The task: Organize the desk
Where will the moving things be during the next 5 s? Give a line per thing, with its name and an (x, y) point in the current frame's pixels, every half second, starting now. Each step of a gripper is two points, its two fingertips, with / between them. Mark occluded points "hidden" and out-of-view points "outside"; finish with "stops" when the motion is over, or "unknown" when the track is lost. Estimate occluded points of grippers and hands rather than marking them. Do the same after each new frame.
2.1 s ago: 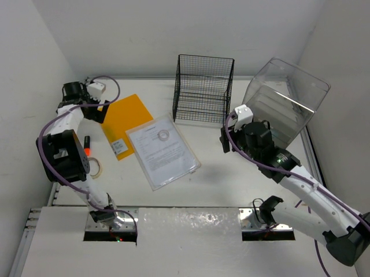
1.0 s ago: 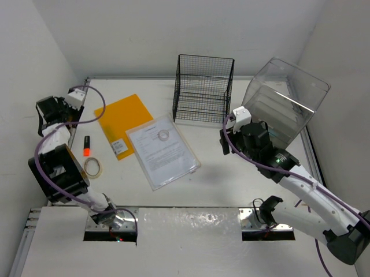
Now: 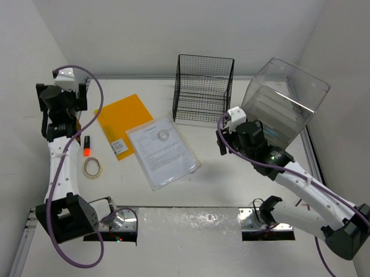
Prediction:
orange and black highlighter: (87, 145) (87, 145) (87, 145) (87, 145) (91, 147) (94, 142) (140, 131) (156, 117) (161, 114) (164, 111) (197, 113)
beige masking tape roll: (92, 167) (92, 167) (92, 167) (92, 167) (93, 167) (93, 176) stops
robot's left gripper: (48, 97)/(76, 96) (79, 127)/(100, 126) (78, 137)/(98, 134) (84, 139)/(99, 134) (91, 139)/(95, 138) (96, 131)/(100, 131) (151, 115)/(155, 118) (163, 102)/(167, 103) (165, 98)/(169, 99) (166, 95)/(170, 96) (147, 93)/(170, 100)
robot's right gripper: (218, 141)/(233, 134) (216, 141)/(232, 133) (216, 140)/(231, 133) (216, 140)/(231, 133) (217, 139)/(232, 132) (207, 144)/(223, 134) (191, 139)/(205, 128) (178, 125)/(189, 118) (158, 116)/(169, 109) (158, 107)/(159, 107) (187, 111)/(189, 110)

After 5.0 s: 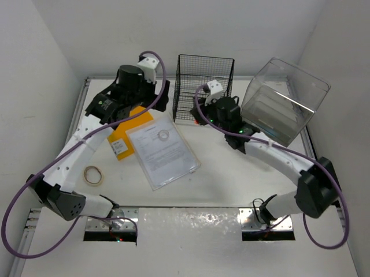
orange and black highlighter: (200, 113) hidden hidden hidden hidden (255, 129) (257, 127) (261, 122) (265, 116) stops
clear plastic drawer: (260, 132) (260, 132) (260, 132) (260, 132) (260, 132) (260, 132) (261, 130) (265, 125) (268, 119) stops
robot's left gripper: (145, 91)/(168, 99) (117, 102)/(139, 107) (106, 113)/(129, 119) stops
robot's right gripper: (191, 110)/(194, 109) (243, 125)/(245, 124) (253, 132)/(256, 128) (253, 134)/(261, 124) (242, 137)/(243, 137) (239, 149)/(239, 149) (245, 147)/(245, 147) (257, 142)/(258, 142) (261, 135)/(262, 135) (261, 134)/(261, 134) (245, 138)/(248, 134)

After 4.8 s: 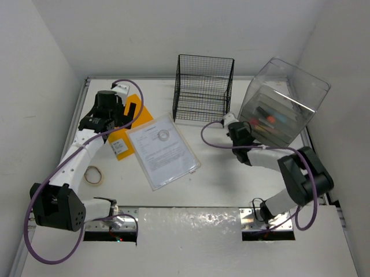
clear plastic drawer: (267, 124) (267, 124) (267, 124) (267, 124) (265, 127) (261, 134) (257, 140) stops
robot's left gripper: (105, 113)/(127, 119) (106, 113)/(128, 120) (107, 114)/(129, 120) (107, 114)/(129, 120) (107, 114)/(129, 120) (107, 114)/(129, 121) (109, 115)/(130, 122) (121, 121)/(138, 131) (153, 125)/(161, 129) (156, 130)/(163, 134) (156, 137)/(157, 137)
robot's right gripper: (246, 135)/(249, 133) (250, 138)/(254, 133) (255, 135)/(257, 132) (256, 133)/(257, 133) (255, 134)/(255, 134) (246, 145)/(246, 144) (245, 151)/(246, 150) (225, 147)/(242, 135) (216, 144)/(236, 133) (215, 146)/(234, 135) (213, 147)/(232, 137)

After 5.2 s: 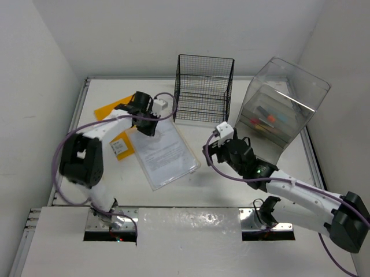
beige masking tape roll: hidden (93, 176) (93, 176) (93, 176) (93, 176) (93, 176) (93, 176) (93, 176) (93, 176) hidden (127, 126)
small clear tape roll: (155, 134) (157, 130) (156, 133) (157, 133) (186, 129) hidden hidden hidden hidden hidden hidden
robot's left gripper: (154, 134)/(155, 135) (155, 127)/(156, 127) (155, 127)/(156, 128) (155, 128)/(156, 129) (140, 116)/(157, 130) (113, 141)/(132, 150) (90, 158)/(110, 167) (93, 169)/(105, 174) (98, 180)/(107, 184) (100, 180)/(101, 181) (121, 129)/(122, 130)
robot's right gripper: (202, 150)/(220, 139) (163, 136)/(175, 127) (156, 131)/(163, 129) (157, 129)/(159, 128) (191, 125)/(194, 124) (241, 136)/(245, 135) (242, 139)/(245, 138) (236, 137)/(245, 133) (232, 133)/(243, 129) (229, 129)/(241, 125) (203, 124)/(218, 119)

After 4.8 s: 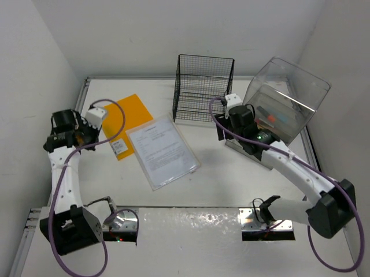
beige masking tape roll: hidden (137, 132) (145, 138) (159, 137) (184, 132) (201, 129) hidden hidden (253, 148) stops
robot's left gripper: (98, 140)/(99, 141) (143, 141)/(143, 142) (148, 149)/(148, 150) (146, 147)/(147, 149) (139, 135)/(150, 153) (128, 133)/(145, 145) (125, 131)/(143, 142) stops
robot's right gripper: (218, 129)/(232, 124) (174, 127)/(185, 123) (146, 124)/(155, 122) (139, 130)/(141, 130) (163, 136)/(165, 135) (222, 127)/(225, 126) (250, 138)/(252, 136) (250, 144)/(257, 137) (248, 141)/(255, 136) (246, 142)/(248, 141) (240, 139)/(242, 138)

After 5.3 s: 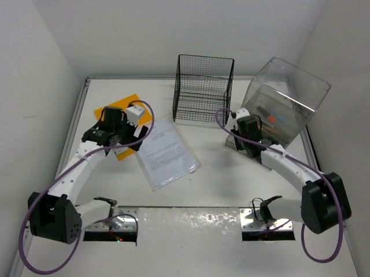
beige masking tape roll: hidden hidden (260, 137) hidden hidden hidden (262, 125) stops
clear document sleeve: (163, 152) (163, 152) (163, 152) (163, 152) (163, 152) (163, 152) (163, 152) (163, 152) (163, 152) (162, 158) (149, 160)
clear plastic drawer: (257, 140) (257, 140) (265, 127) (269, 121) stops
robot's left gripper: (124, 132)/(142, 143) (124, 132)/(142, 143) (123, 132)/(141, 143) (122, 132)/(141, 142) (122, 132)/(141, 142) (121, 132)/(139, 142) (117, 122)/(136, 128) (124, 145)/(140, 143) (133, 138)/(142, 136) (139, 138)/(140, 138) (130, 134)/(131, 135)
robot's right gripper: (239, 141)/(240, 141) (248, 158)/(249, 158) (254, 145)/(255, 145) (253, 129)/(253, 129) (252, 134)/(253, 134) (225, 133)/(243, 124) (195, 145)/(210, 139) (187, 152)/(196, 148) (186, 151)/(191, 149) (184, 152)/(189, 150) (180, 163)/(192, 153)

